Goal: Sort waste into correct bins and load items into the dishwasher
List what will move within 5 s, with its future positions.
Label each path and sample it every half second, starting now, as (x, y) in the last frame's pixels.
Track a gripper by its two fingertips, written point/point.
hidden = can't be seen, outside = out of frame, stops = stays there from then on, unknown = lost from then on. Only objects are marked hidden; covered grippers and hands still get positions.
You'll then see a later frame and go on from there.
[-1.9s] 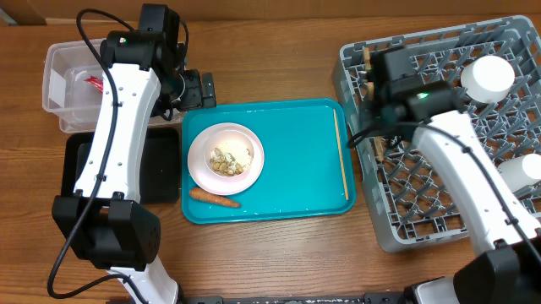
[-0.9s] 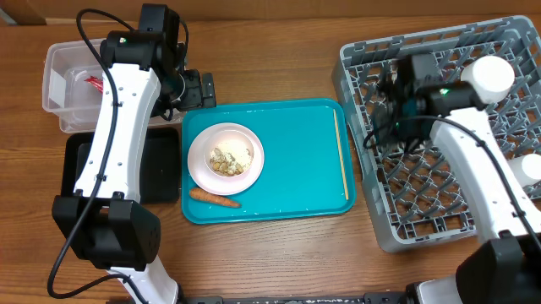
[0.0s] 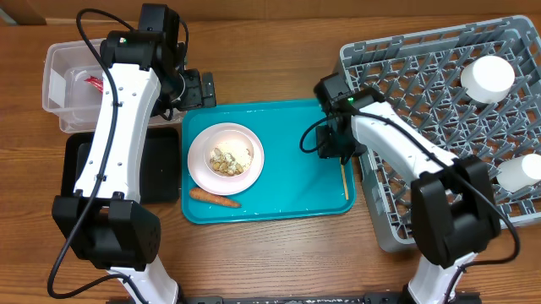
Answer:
wooden chopstick: (341, 155) (339, 156) (337, 158) (350, 132) (386, 93) hidden hidden hidden hidden hidden hidden
robot's left gripper: (168, 111)/(211, 102) (168, 111)/(211, 102) (168, 111)/(211, 102) (168, 111)/(211, 102) (168, 110)/(211, 102) (168, 110)/(211, 102) (185, 111)/(229, 107) (226, 146)/(264, 150) (249, 147)/(272, 150) (248, 155)/(269, 158) (251, 158)/(263, 160)
robot's right gripper: (327, 153)/(344, 152) (329, 161)/(346, 160) (336, 164)/(336, 164) (335, 132)/(336, 132) (396, 119)/(396, 119) (381, 150)/(390, 148) (360, 90)/(394, 84) (356, 107)/(388, 102) (357, 108)/(390, 103) stops

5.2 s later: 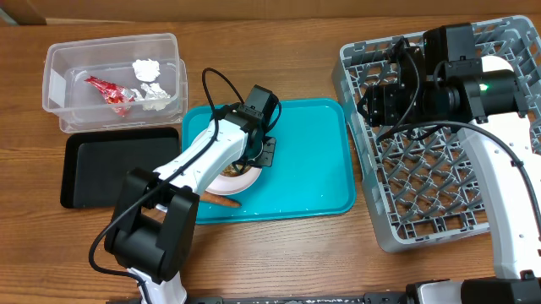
small pink bowl: (229, 153) (226, 149) (185, 145) (157, 154) (143, 157) (137, 149) (137, 146) (146, 145) (191, 131) (267, 131) (287, 137)
rice and peanut shells: (230, 159) (227, 156) (186, 151) (154, 157) (135, 172) (131, 178) stops
robot's left gripper: (255, 159)/(258, 159) (243, 157)/(244, 157) (210, 142)/(210, 142) (173, 141)/(173, 141) (140, 148)/(140, 147) (127, 138)/(127, 138) (125, 136)/(125, 136) (125, 134)/(125, 134) (188, 113)/(188, 112) (290, 138)/(290, 139) (291, 142)/(301, 147)

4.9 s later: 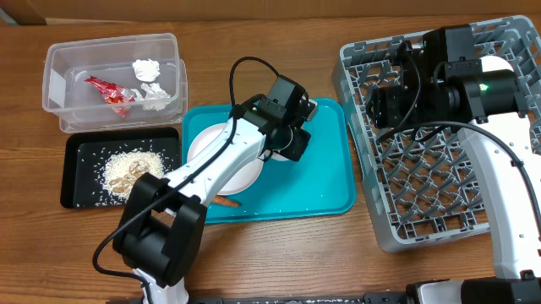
small pink bowl: (286, 138) (293, 137) (288, 134) (288, 134) (288, 134) (288, 134) (289, 133) (314, 108) (420, 38) (516, 44) (494, 61)
robot's left gripper: (296, 145)/(299, 146) (267, 134)/(303, 147) (200, 136)/(245, 132) (186, 147)/(233, 131) (177, 139)/(224, 123) (175, 143)/(223, 127) (175, 143)/(222, 128) (175, 142)/(222, 127) (172, 131)/(219, 116) stops
robot's right gripper: (368, 112)/(397, 108) (367, 112)/(398, 108) (359, 77)/(397, 70) (339, 89)/(374, 82) (294, 128)/(327, 122) (306, 134)/(322, 133) (313, 134)/(313, 134) (328, 102)/(328, 102) (473, 45)/(473, 45) (531, 52)/(531, 52) (501, 71)/(501, 71)

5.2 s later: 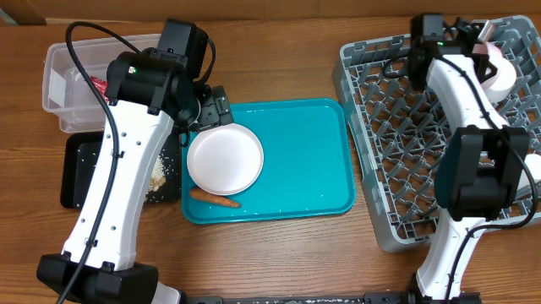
small pink bowl: (485, 68) (452, 72) (434, 84) (432, 86) (432, 86) (432, 86) (432, 86) hidden hidden (431, 89) hidden
pale pink plate: (226, 159) (226, 159) (226, 159) (226, 159) (227, 160) (240, 152) (315, 95) (434, 23) (421, 55) (409, 87) (399, 95)
robot's left gripper: (173, 132)/(221, 117) (174, 131)/(221, 116) (173, 131)/(220, 116) (155, 128)/(203, 113) (90, 143)/(130, 111) (85, 145)/(125, 112) (85, 145)/(125, 112) (85, 142)/(125, 109) (87, 141)/(126, 108) (89, 141)/(128, 108) (100, 143)/(139, 110)
robot's right gripper: (494, 75)/(494, 75) (454, 88)/(460, 88) (393, 84)/(431, 89) (279, 117)/(312, 112) (250, 157)/(277, 150) (269, 159)/(270, 159) (353, 86)/(353, 86) (469, 52)/(469, 52) (453, 90)/(453, 90) (383, 96)/(421, 101) (373, 83)/(420, 92)

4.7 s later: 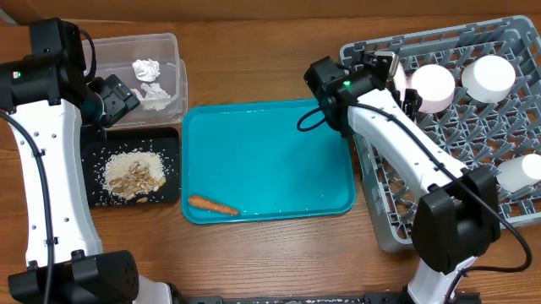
orange carrot: (213, 205) (213, 205) (213, 205) (213, 205) (216, 203) (205, 195) (139, 159) (117, 173) (103, 182) stops
robot's left gripper: (89, 141)/(128, 108) (120, 146)/(160, 116) (192, 194)/(229, 169) (208, 216)/(238, 190) (211, 211)/(225, 199) (203, 197)/(207, 193) (136, 161)/(139, 156) (101, 182)/(103, 177) (96, 197)/(113, 172) (85, 124)/(118, 96) (141, 150)/(185, 139)
robot's right gripper: (381, 98)/(421, 104) (372, 84)/(422, 89) (409, 96)/(456, 107) (408, 98)/(454, 110) (408, 98)/(453, 110) (408, 98)/(453, 110) (408, 101)/(453, 114) (407, 103)/(453, 115) (407, 103)/(453, 115) (388, 43)/(431, 47) (357, 98)/(399, 96)

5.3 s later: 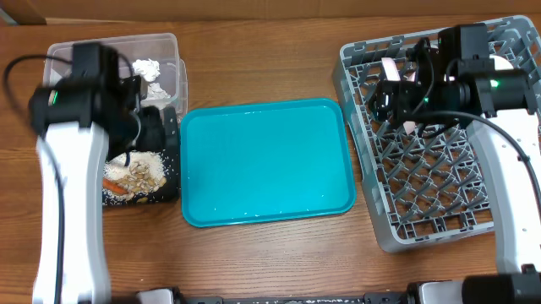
robot's left gripper: (132, 146)/(179, 136) (109, 192)/(164, 184) (114, 219)/(168, 210) (114, 219)/(168, 210) (114, 219)/(168, 211) (115, 219)/(168, 211) (115, 219)/(168, 211) (115, 219)/(168, 211) (112, 196)/(165, 188) (128, 176)/(177, 172) (141, 179)/(188, 179)
robot's right gripper: (371, 107)/(414, 108) (404, 142)/(455, 141) (405, 155)/(455, 155) (407, 139)/(458, 138) (401, 162)/(451, 159) (397, 170)/(443, 168) stops

